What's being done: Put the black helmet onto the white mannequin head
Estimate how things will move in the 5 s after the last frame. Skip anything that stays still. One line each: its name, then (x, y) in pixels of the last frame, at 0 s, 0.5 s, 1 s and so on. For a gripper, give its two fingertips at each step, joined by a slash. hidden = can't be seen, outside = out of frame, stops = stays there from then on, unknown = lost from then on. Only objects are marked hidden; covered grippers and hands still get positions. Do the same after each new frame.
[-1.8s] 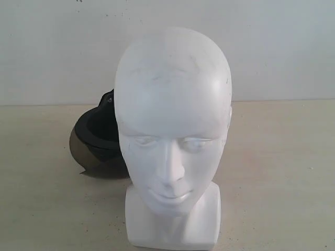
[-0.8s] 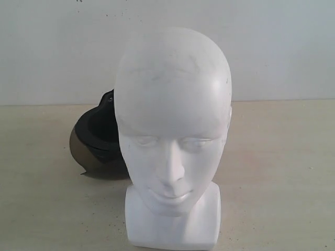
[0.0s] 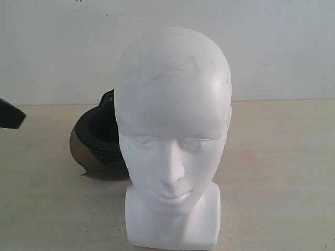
black helmet with visor: (130, 135) (130, 135) (130, 135) (130, 135) (123, 136) (116, 137) (94, 146) (69, 159) (53, 182) (45, 191) (46, 193)
left gripper: (25, 115)/(19, 125) (78, 129)/(80, 147) (99, 131)/(99, 168) (125, 137)/(120, 163) (124, 141)/(119, 161) (124, 146)/(118, 160) (102, 158)/(96, 173) (73, 174)/(66, 191) (50, 198)/(44, 219) (45, 213)/(39, 233) (47, 215)/(40, 236)

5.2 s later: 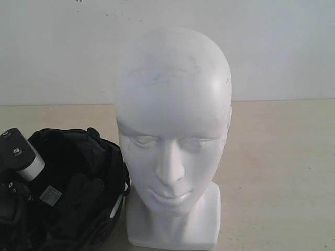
black helmet with visor: (48, 196) (48, 196) (46, 196) (45, 196) (48, 194) (48, 189) (37, 172) (16, 161) hidden hidden hidden
left gripper: (47, 215)/(40, 236) (50, 217)/(42, 243) (65, 218)/(50, 248) (80, 227)/(70, 250) (94, 224)/(100, 248) (82, 215)/(84, 236) (30, 197)/(26, 214) outside outside outside outside

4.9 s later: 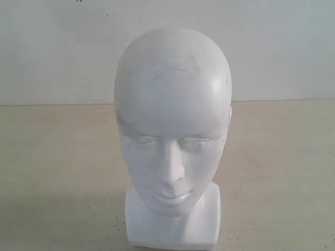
black helmet with visor: hidden (3, 68) (3, 47) (1, 24) (1, 52) (2, 58) (1, 23) (1, 24) (2, 18) hidden hidden

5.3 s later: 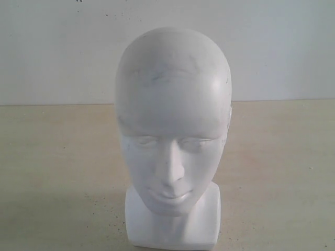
black helmet with visor: hidden (219, 1) (207, 2) (194, 3) (207, 7) (215, 12) (216, 14) (218, 17) (214, 20) (211, 24) (210, 31)

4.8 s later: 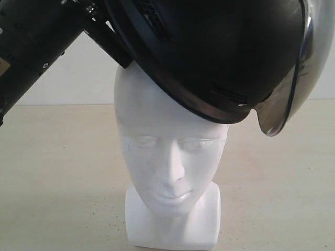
black helmet with visor: (213, 30) (205, 32) (201, 30) (200, 31) (186, 40) (188, 66) (187, 79) (178, 84) (175, 84) stops
left gripper: outside outside outside outside (94, 0)/(107, 5) (108, 3)/(121, 27) (112, 18)/(123, 43) (99, 30)/(111, 57) (94, 43)/(107, 71) (97, 49)/(109, 78) (97, 49)/(109, 78)

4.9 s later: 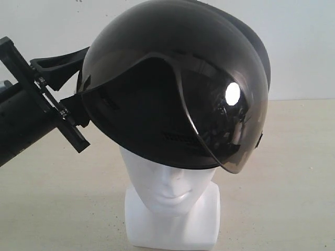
black helmet with visor: (175, 83) (175, 83) (170, 73) (169, 72) (170, 69) stops
left gripper: (97, 49)/(109, 78) (97, 49)/(109, 78) (94, 75)/(105, 114) (93, 71)/(105, 113) (85, 53)/(101, 104) (55, 53)/(69, 93) (19, 59)/(29, 81) (3, 53)/(11, 67) (1, 41)/(8, 52) outside outside

